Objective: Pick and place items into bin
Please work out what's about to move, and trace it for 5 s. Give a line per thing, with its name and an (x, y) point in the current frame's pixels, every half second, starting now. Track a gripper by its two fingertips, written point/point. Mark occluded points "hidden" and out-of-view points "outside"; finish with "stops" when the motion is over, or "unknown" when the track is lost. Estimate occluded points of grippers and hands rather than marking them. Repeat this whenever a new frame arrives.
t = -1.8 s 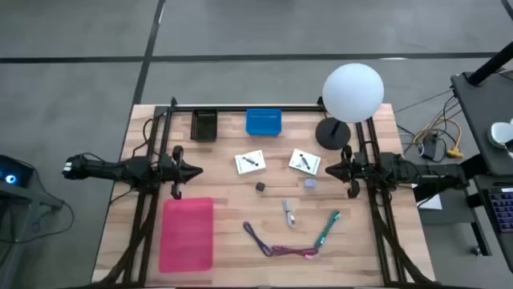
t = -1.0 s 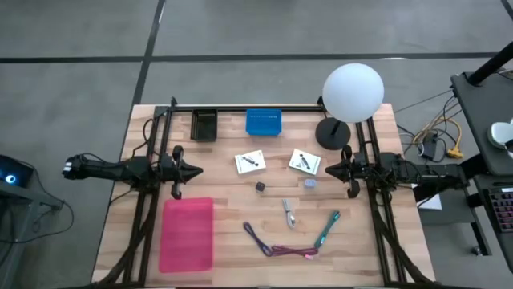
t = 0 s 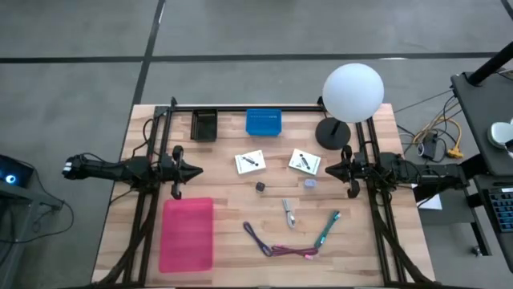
robot's left gripper: (204, 172)/(204, 172) (204, 172)/(204, 172) (204, 172)/(204, 172) (203, 170)/(203, 170) (191, 152)/(190, 152) (182, 138)/(179, 145) (197, 139)/(195, 147) stops
robot's right gripper: (324, 170)/(324, 170) (324, 170)/(324, 170) (325, 172)/(325, 172) (327, 165)/(327, 165) (332, 153)/(331, 152) (337, 150)/(334, 142) (320, 154)/(321, 145) (312, 170)/(312, 160) (310, 180)/(311, 170) (309, 188)/(310, 178) (311, 191)/(311, 181)

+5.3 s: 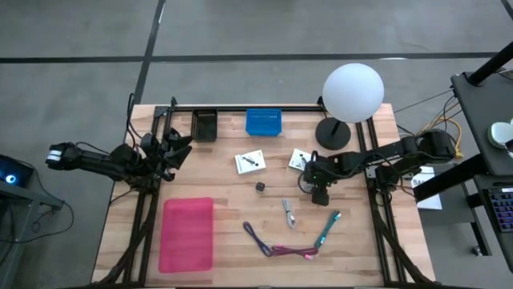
lavender charger cube: (309, 184) (309, 184) (308, 183) (299, 180) (281, 174) (269, 168) (263, 162) stops
robot's left gripper: (199, 140)/(198, 149) (199, 141)/(198, 149) (199, 141)/(198, 149) (200, 141)/(199, 149) (203, 143)/(202, 151) (208, 144)/(207, 152) (218, 144)/(219, 154) (237, 148)/(239, 162) (256, 151)/(258, 167) (258, 152)/(260, 166) (259, 156)/(260, 163)
robot's right gripper: (311, 191)/(312, 182) (310, 191)/(311, 182) (309, 188)/(310, 184) (301, 187)/(301, 182) (279, 179)/(279, 175) (263, 169)/(264, 164) (260, 167)/(260, 161) stops

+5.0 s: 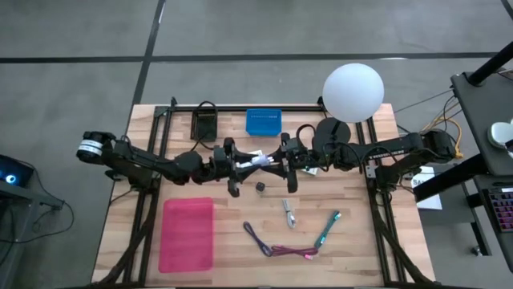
lavender charger cube: (261, 161) (261, 158) (244, 140) (228, 121) (211, 120) (208, 121) hidden hidden hidden (204, 124) (204, 124)
robot's left gripper: (259, 156)/(260, 163) (258, 153)/(259, 158) (249, 136)/(251, 140) (224, 119)/(228, 121) (208, 119)/(213, 120) (203, 124)/(207, 124) (202, 129)/(207, 130) (209, 124)/(217, 126) (249, 137)/(249, 145) (257, 155)/(256, 163) (268, 167)/(266, 176)
robot's right gripper: (260, 167)/(260, 162) (261, 172)/(261, 163) (266, 177)/(266, 169) (267, 177)/(267, 169) (267, 177)/(267, 170) (267, 176)/(267, 169) (267, 175)/(267, 169) (267, 176)/(268, 169) (268, 176)/(268, 170) (276, 180)/(277, 174) (285, 183)/(286, 177)

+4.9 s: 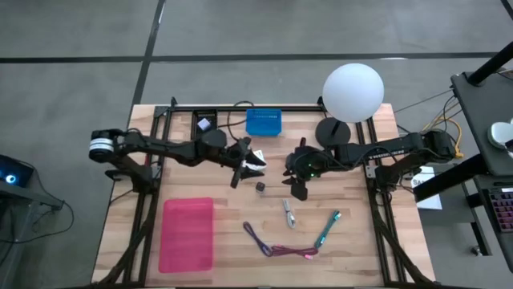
robot's left gripper: (266, 165)/(264, 173) (267, 176)/(264, 187) (264, 175)/(260, 187) (262, 180)/(259, 191) (263, 182)/(259, 193) (263, 184)/(261, 190) (269, 178)/(268, 184) (263, 146)/(266, 152) (230, 124)/(235, 128) (210, 121)/(215, 124) (207, 121)/(215, 127)
robot's right gripper: (282, 183)/(283, 177) (289, 184)/(290, 179) (289, 184)/(290, 179) (288, 183)/(289, 178) (288, 183)/(289, 179) (288, 183)/(289, 179) (288, 183)/(289, 179) (289, 183)/(290, 179) stops

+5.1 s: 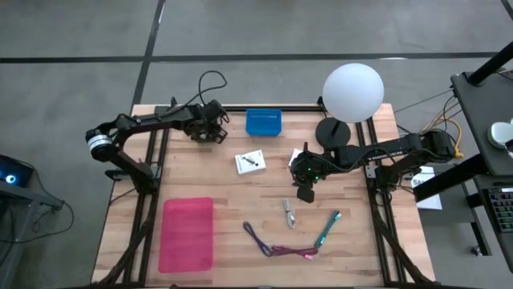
robot's left gripper: (207, 121)/(215, 127) (230, 128)/(237, 135) (258, 137)/(260, 147) (260, 147)/(261, 157) (260, 147)/(261, 158) (260, 147)/(261, 157) (260, 147)/(261, 157) (259, 148)/(261, 158) stops
robot's right gripper: (292, 185)/(293, 181) (292, 185)/(293, 181) (292, 185)/(293, 181) (310, 177)/(313, 169) (291, 173)/(293, 165) (295, 178)/(296, 169) (293, 169)/(295, 162) (295, 172)/(297, 165) (295, 178)/(295, 173) stops

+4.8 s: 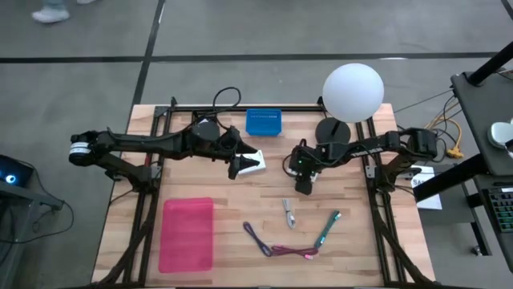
white adapter box: (303, 169) (303, 169) (302, 170) (302, 170) (289, 157) (275, 130) (267, 121) (266, 120) (264, 118) (264, 121) (264, 124)
robot's left gripper: (258, 151)/(259, 161) (258, 151)/(259, 161) (258, 151)/(259, 161) (259, 147)/(261, 156) (259, 147)/(261, 156) (253, 138)/(255, 148) (240, 126)/(240, 137) (241, 126)/(242, 136) (240, 123)/(243, 133) (242, 124)/(245, 133) (251, 129)/(255, 139)
robot's right gripper: (295, 179)/(296, 172) (295, 181)/(296, 174) (295, 182)/(296, 176) (296, 179)/(296, 179) (283, 165)/(283, 164) (271, 138)/(271, 138) (260, 129)/(260, 129) (261, 123)/(261, 123) (261, 121)/(261, 120) (260, 122)/(260, 118) (267, 119)/(267, 115)

